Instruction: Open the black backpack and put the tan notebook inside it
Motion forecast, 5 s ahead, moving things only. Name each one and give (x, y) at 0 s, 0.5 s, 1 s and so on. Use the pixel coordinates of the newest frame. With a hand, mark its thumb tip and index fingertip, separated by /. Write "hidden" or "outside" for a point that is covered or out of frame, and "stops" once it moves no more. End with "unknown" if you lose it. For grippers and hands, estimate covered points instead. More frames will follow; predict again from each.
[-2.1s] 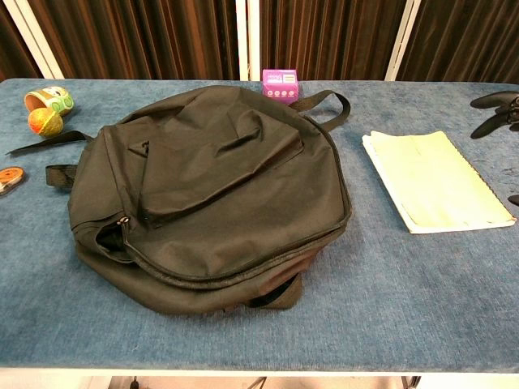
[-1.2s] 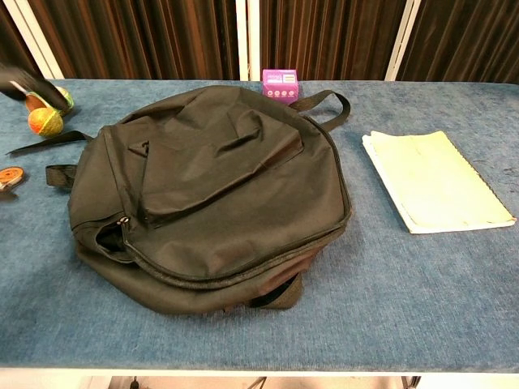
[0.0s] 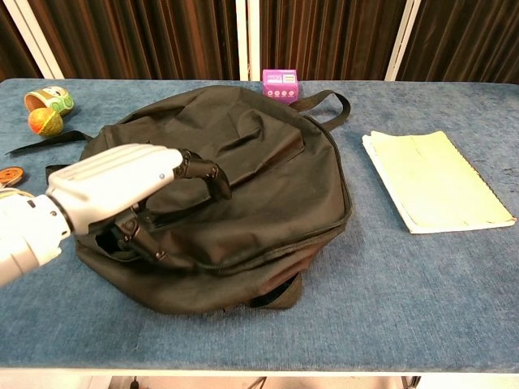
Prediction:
black backpack: (208, 198) (209, 197) (208, 194) (197, 158) (193, 158) (196, 162) (197, 163) (197, 163) (196, 162) (195, 160) (193, 160)
tan spiral notebook: (436, 181) (436, 181) (436, 181) (436, 181) (436, 181) (412, 173) (385, 164) (384, 164) (373, 156) (357, 134) (353, 130)
left robot hand: (193, 266)/(228, 198) (204, 220)/(199, 203) (183, 152)/(167, 146) (114, 62)/(92, 54) (110, 68)/(90, 64) (118, 77)/(98, 73) (121, 80)/(102, 77) (119, 82)/(100, 78) (116, 79)/(96, 76) (112, 75)/(92, 70) (108, 73)/(88, 69)
right robot hand: outside outside outside outside (517, 199)/(465, 138) (469, 202)/(417, 144) (416, 205)/(367, 152) (419, 204)/(373, 156) (395, 191)/(355, 155) (375, 152)/(343, 130) (365, 145)/(350, 132)

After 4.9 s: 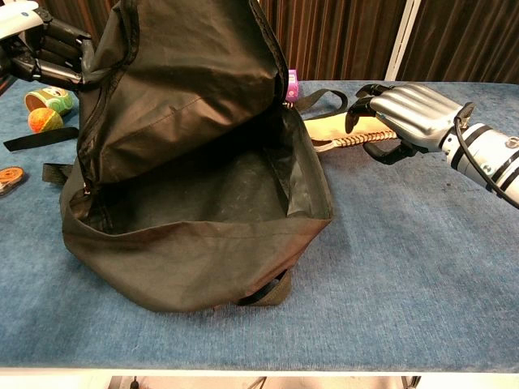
black backpack: (193, 160) (192, 159) (190, 157) (188, 154) (189, 151) (186, 145) (175, 135) (170, 134) (165, 135) (165, 141) (164, 143)
tan spiral notebook: (353, 130) (354, 130) (370, 124) (373, 96) (276, 48) (216, 123) (215, 164) (217, 173) (197, 165) (197, 186) (202, 185)
left robot hand: (109, 73)/(88, 69) (107, 72)/(86, 68) (101, 65)/(80, 61) (101, 51)/(81, 47) (103, 42)/(84, 38) (93, 25)/(75, 17) (80, 12)/(65, 2) (74, 2)/(60, 0) (65, 0)/(52, 0) (62, 1)/(49, 0) (60, 7)/(46, 0)
right robot hand: (365, 145)/(349, 131) (364, 146)/(356, 134) (386, 131)/(380, 116) (415, 67)/(412, 44) (351, 5)/(338, 4) (248, 89)/(229, 65) (238, 146)/(222, 122) (233, 166)/(217, 146) (215, 155)/(208, 134) (235, 199)/(222, 158) (258, 183)/(231, 140)

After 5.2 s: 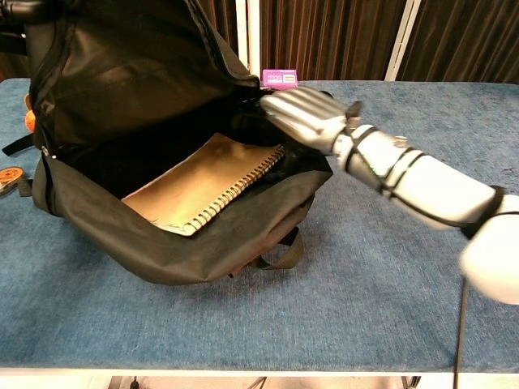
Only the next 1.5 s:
black backpack: (164, 143) (184, 166) (195, 183) (195, 185)
left robot hand: (59, 10)/(45, 0) (78, 81)/(65, 69) (97, 174)/(110, 136) (105, 235)/(156, 163)
right robot hand: (268, 177)/(235, 132) (395, 157)/(360, 73) (483, 146)/(460, 58) outside

